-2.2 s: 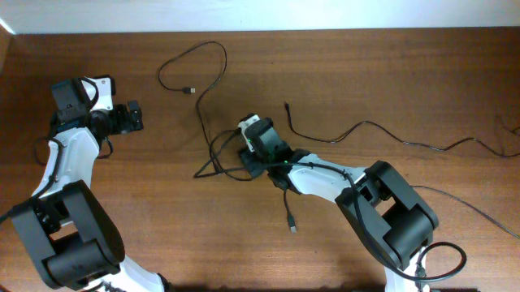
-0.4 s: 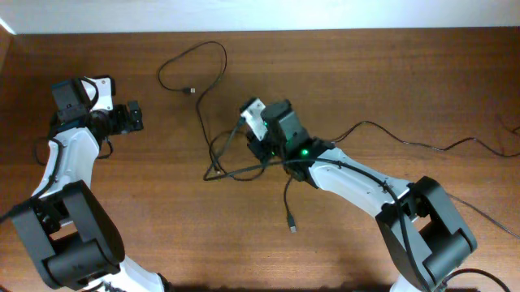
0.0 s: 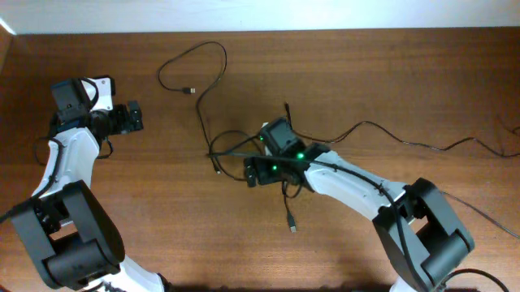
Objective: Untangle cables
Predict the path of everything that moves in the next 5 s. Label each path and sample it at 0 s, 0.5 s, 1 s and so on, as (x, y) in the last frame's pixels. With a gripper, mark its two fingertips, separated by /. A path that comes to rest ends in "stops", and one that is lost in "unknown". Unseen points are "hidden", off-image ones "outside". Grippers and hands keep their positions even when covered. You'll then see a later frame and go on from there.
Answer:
black USB cable: (206, 107) (206, 107) (206, 107) (206, 107) (206, 108) (207, 107) (211, 101) (219, 101) (225, 104) stops
robot's right gripper: (244, 174)/(277, 168) (229, 173)/(260, 181) (247, 169)/(274, 183) (252, 175)/(262, 180) (254, 174)/(254, 175) (255, 165)/(255, 165) (253, 125)/(253, 125) (253, 146)/(277, 153) (251, 158)/(271, 162) (249, 157)/(251, 156) (241, 105)/(242, 104)

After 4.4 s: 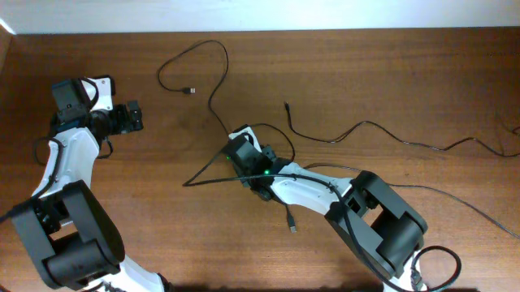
black USB cable: (225, 104) (225, 105) (226, 105) (226, 105) (226, 105) (226, 105) (225, 108) (278, 98) (346, 85) (369, 81) (369, 81)
robot's right gripper: (248, 159)/(255, 155) (234, 116)/(234, 116) (265, 142)/(278, 128) (275, 137)/(285, 119) (278, 132)/(285, 119) (268, 133)/(274, 118) (270, 130)/(270, 130) (275, 80)/(275, 80) (510, 83)/(510, 83) outside (472, 95)/(498, 112)

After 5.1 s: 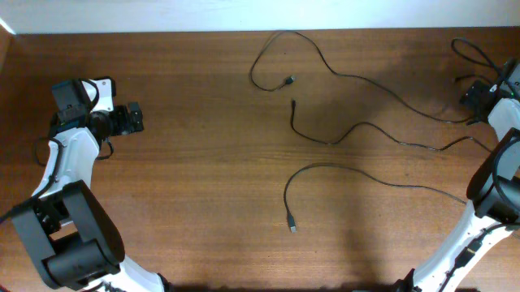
black USB cable: (369, 81) (379, 83) (391, 85) (406, 90) stops
robot's left gripper: (106, 120)/(142, 114) (106, 120)/(142, 114) (106, 120)/(142, 114) (106, 120)/(142, 114) (106, 120)/(142, 114) (106, 120)/(142, 114) (106, 120)/(142, 114) (105, 118)/(141, 112) (108, 81)/(155, 83) (107, 114)/(166, 122) (141, 158)/(190, 168)
robot's right gripper: (474, 96)/(501, 113) (496, 109)/(496, 109) outside outside (371, 83)/(408, 85) (324, 97)/(359, 91) stops

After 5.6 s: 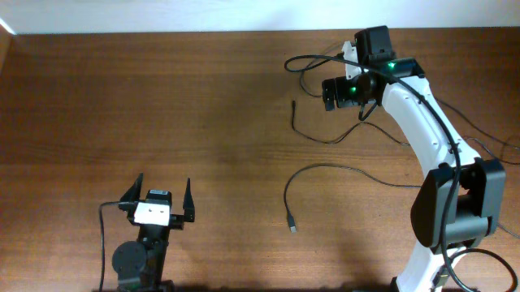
robot's right gripper: (324, 98)/(360, 92) (324, 98)/(360, 92) (318, 98)/(354, 91) (353, 125)/(394, 121) (379, 168)/(422, 169) (383, 174)/(426, 177) (387, 170)/(432, 171) (411, 166)/(466, 167) (386, 172)/(433, 172) (377, 178)/(423, 173) (377, 178)/(423, 173)

